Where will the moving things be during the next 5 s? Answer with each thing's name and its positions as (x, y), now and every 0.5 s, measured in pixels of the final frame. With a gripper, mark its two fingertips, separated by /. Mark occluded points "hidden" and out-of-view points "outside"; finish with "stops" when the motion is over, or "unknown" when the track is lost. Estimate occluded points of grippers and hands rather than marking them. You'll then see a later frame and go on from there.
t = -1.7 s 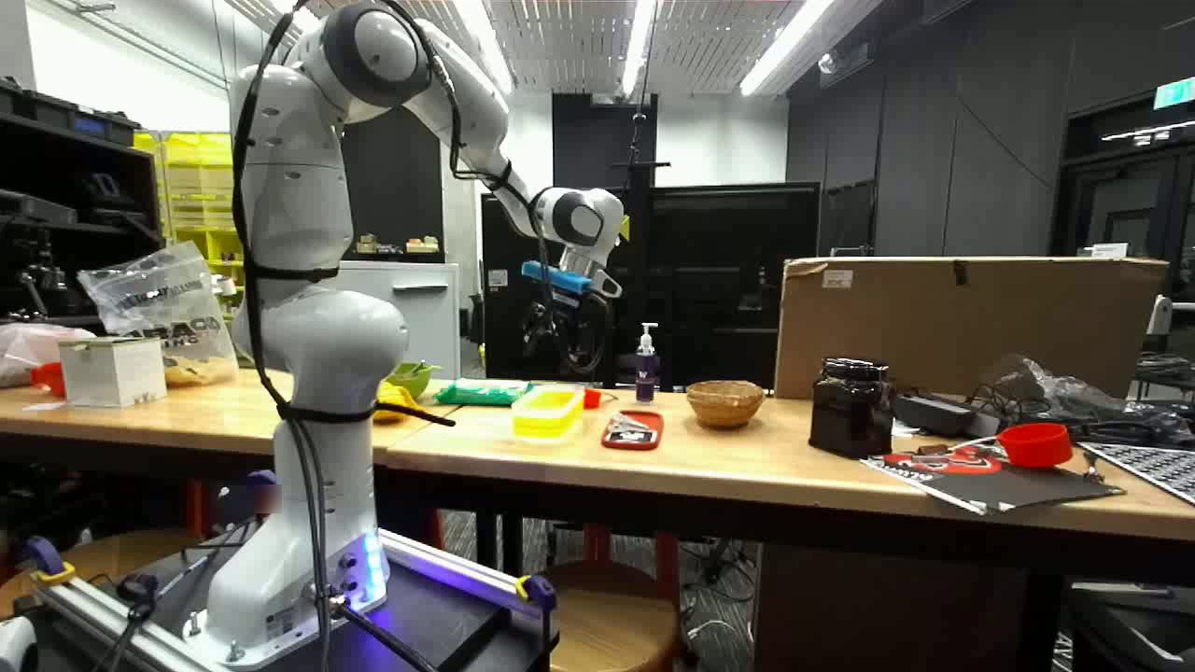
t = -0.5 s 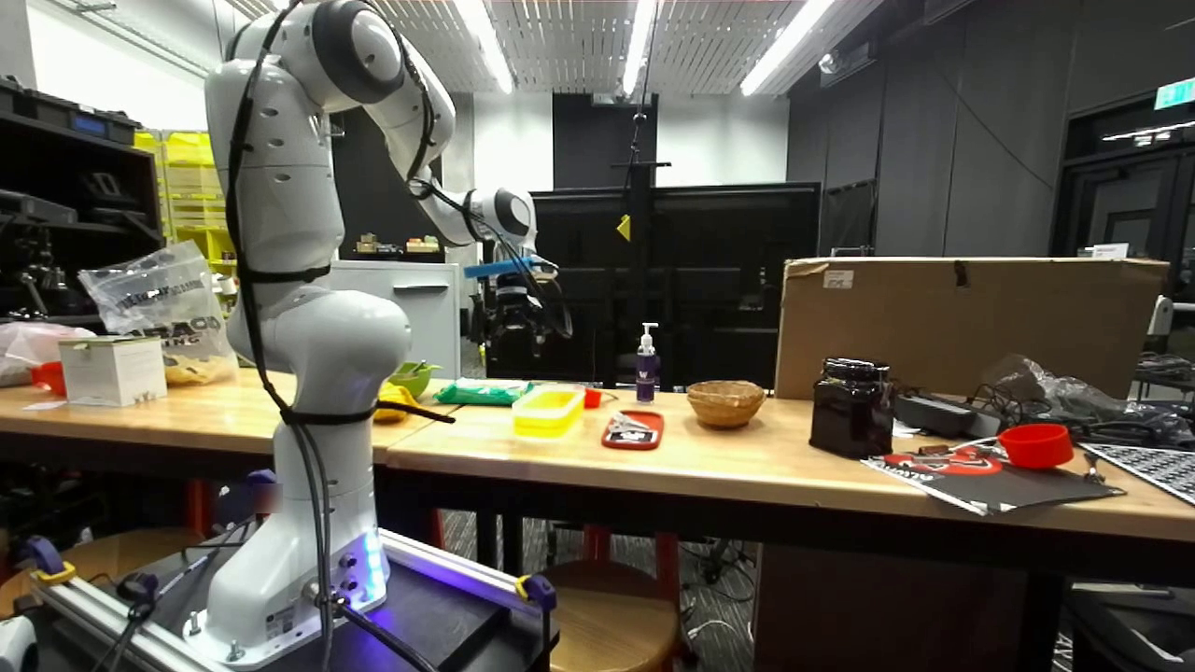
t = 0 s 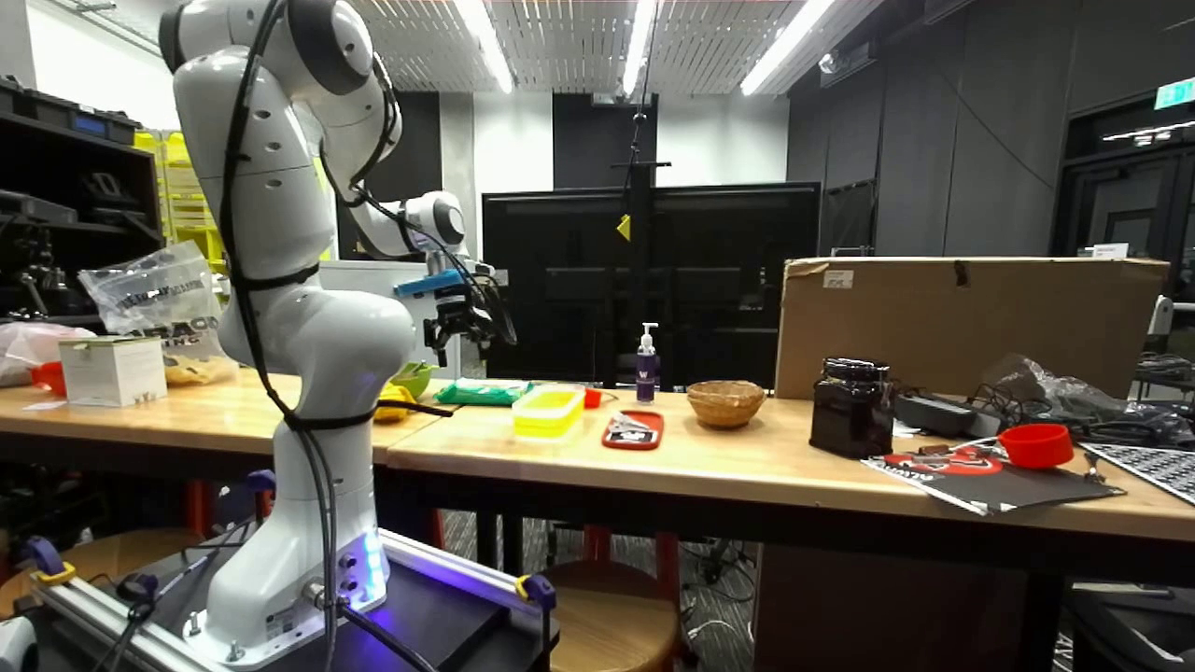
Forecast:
yellow knitted cloth: (379, 403) (379, 403) (379, 403) (379, 403) (379, 403) (379, 403) (379, 403) (384, 396) (405, 369) (433, 343) (452, 358)
gripper: (482, 359)/(446, 365) (432, 360)/(394, 361) (407, 365)/(367, 362) (392, 378)/(352, 373) (382, 391)/(347, 385) (374, 393)/(362, 392) (372, 384)/(371, 384) (386, 355)/(384, 355) (409, 318)/(407, 318) (437, 284)/(436, 284) (460, 293)/(458, 294)

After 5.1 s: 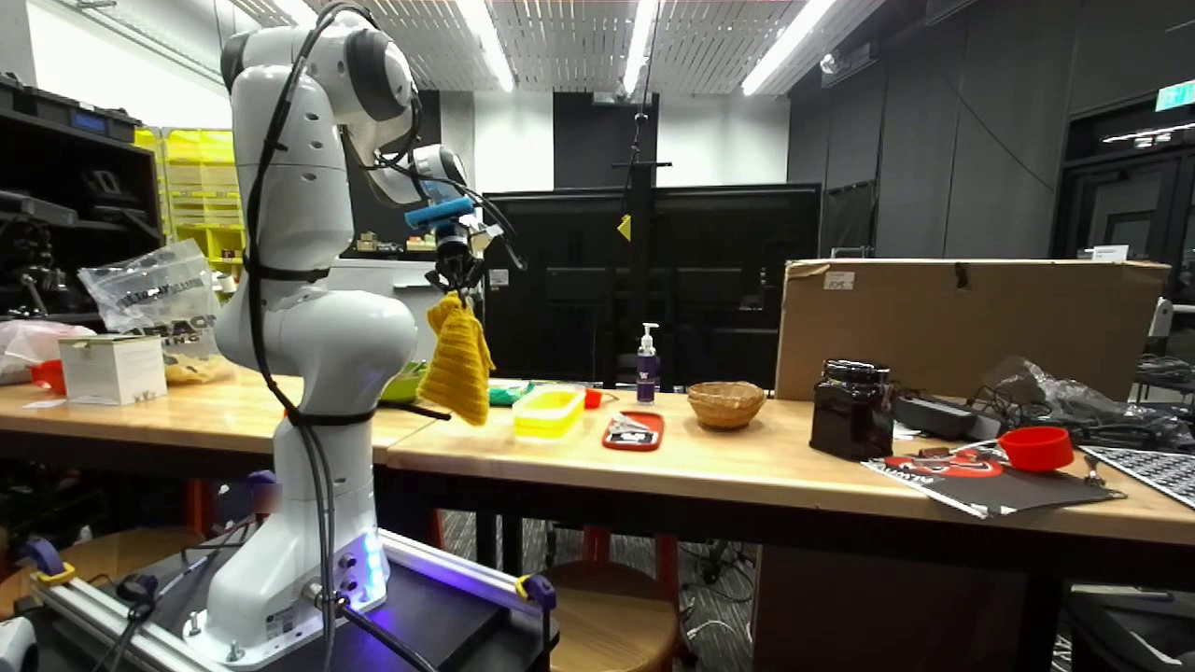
yellow knitted cloth: (457, 362) (464, 400) (450, 414) (447, 415) stops
gripper: (461, 305)/(459, 306) (455, 355)/(454, 355) (433, 388)/(431, 388) (414, 399)/(407, 399) (425, 390)/(396, 391) (443, 376)/(405, 379) (456, 403)/(422, 405) (456, 417)/(431, 418) (453, 419)/(436, 420) (467, 407)/(432, 409) (453, 400)/(416, 399)

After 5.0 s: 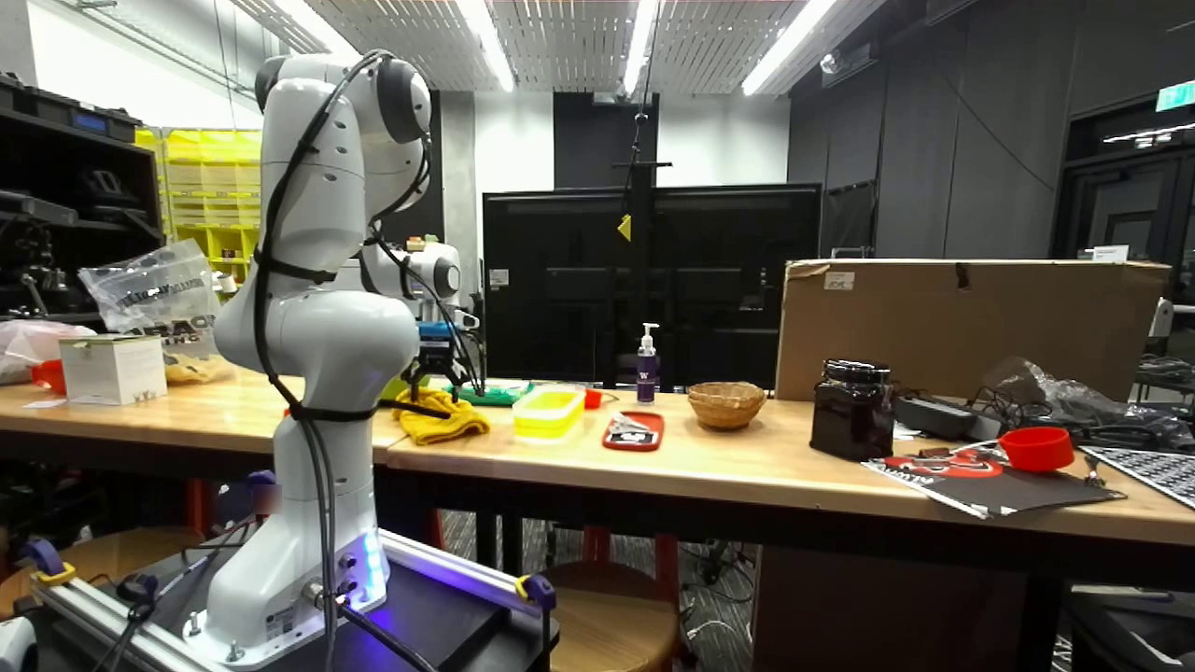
gripper: (453, 400)/(416, 399) (430, 396)/(393, 391) (421, 394)/(384, 389) (418, 402)/(387, 397) (408, 403)/(398, 402) (395, 398)/(393, 398) (386, 403)/(385, 403) (400, 412)/(398, 412) (390, 409)/(388, 408) (386, 407)/(377, 404) (368, 407)/(337, 398)

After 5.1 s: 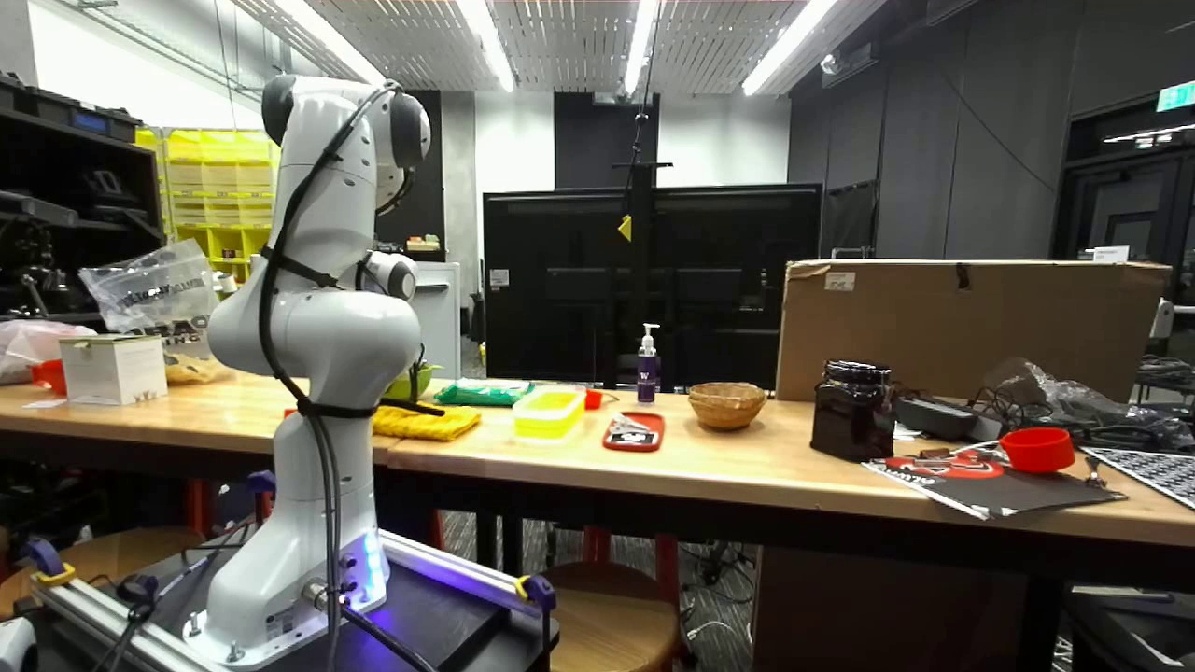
gripper: (366, 406)/(332, 398) (371, 400)/(330, 398) (347, 396)/(306, 394) (343, 399)/(302, 396) (364, 406)/(323, 404) (384, 411)/(345, 407) (375, 417)/(357, 415) (361, 412)/(359, 412) (358, 397)/(356, 397) stops

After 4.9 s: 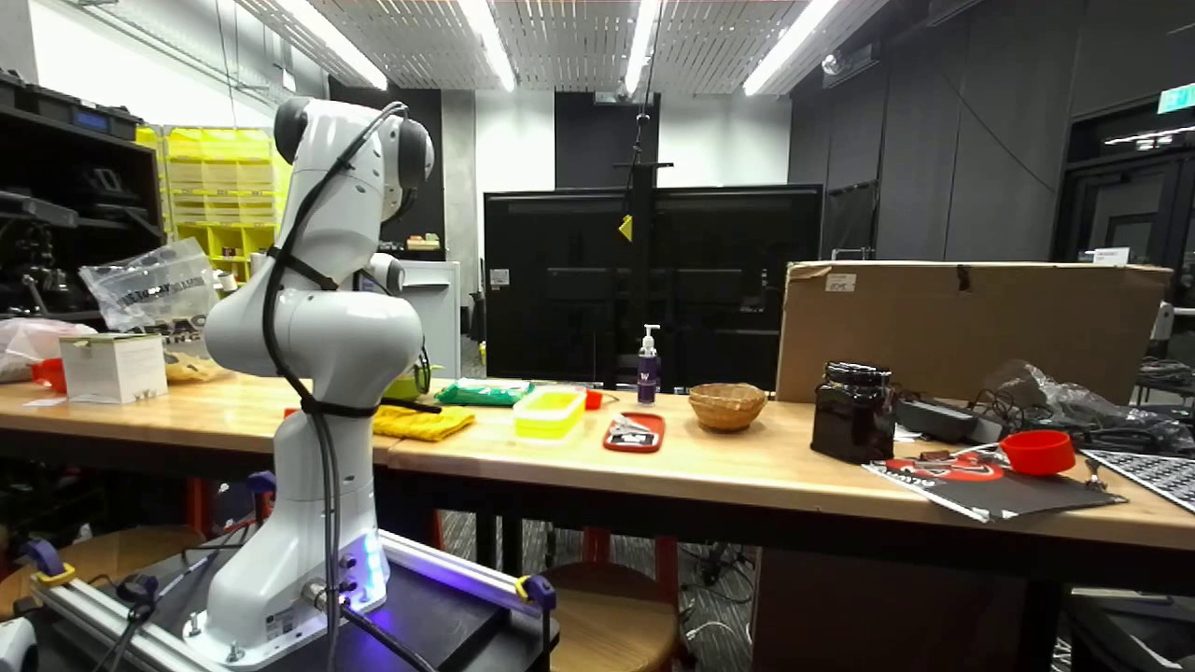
gripper: (362, 403)/(351, 402) (382, 398)/(350, 394) (412, 389)/(374, 384) (434, 404)/(395, 400) (451, 412)/(411, 411) (457, 423)/(422, 422) (456, 421)/(444, 422) (460, 420)/(457, 421) (466, 412)/(450, 414) (470, 387)/(434, 393) (451, 393)/(413, 393)

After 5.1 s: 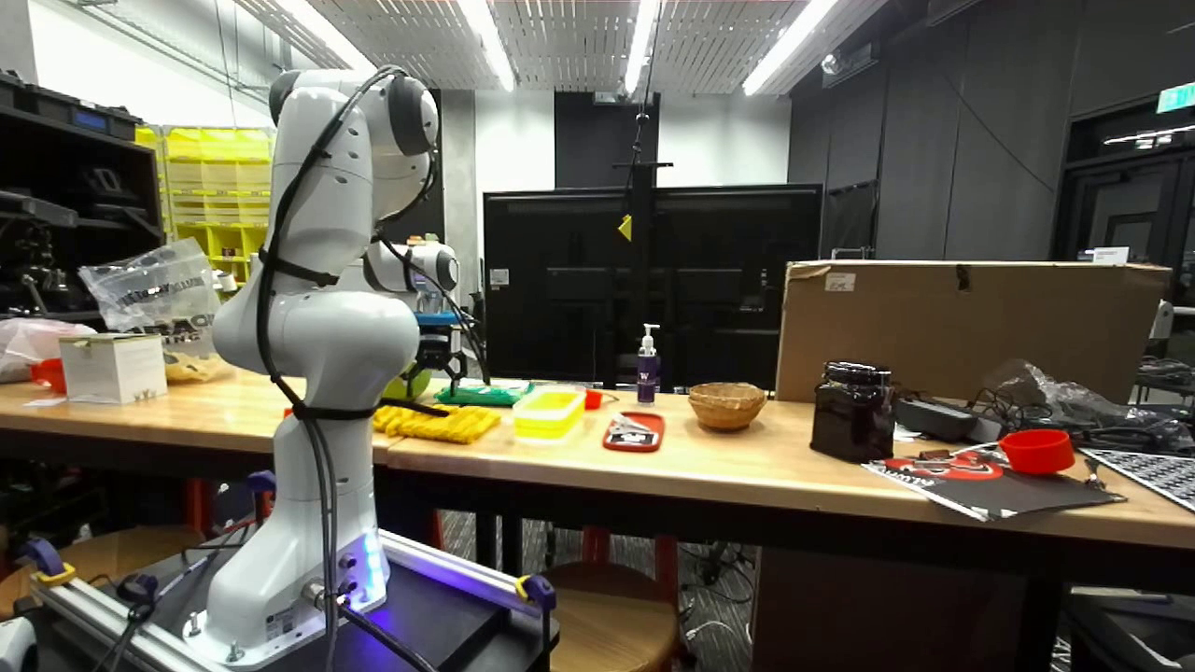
gripper: (450, 395)/(412, 395) (442, 414)/(405, 410) (441, 416)/(404, 412) (427, 402)/(393, 400) (401, 400)/(390, 399) (390, 401)/(390, 401) (389, 417)/(388, 417) (389, 417)/(388, 417) (397, 404)/(396, 404) (402, 401)/(402, 401) (392, 420)/(391, 420)

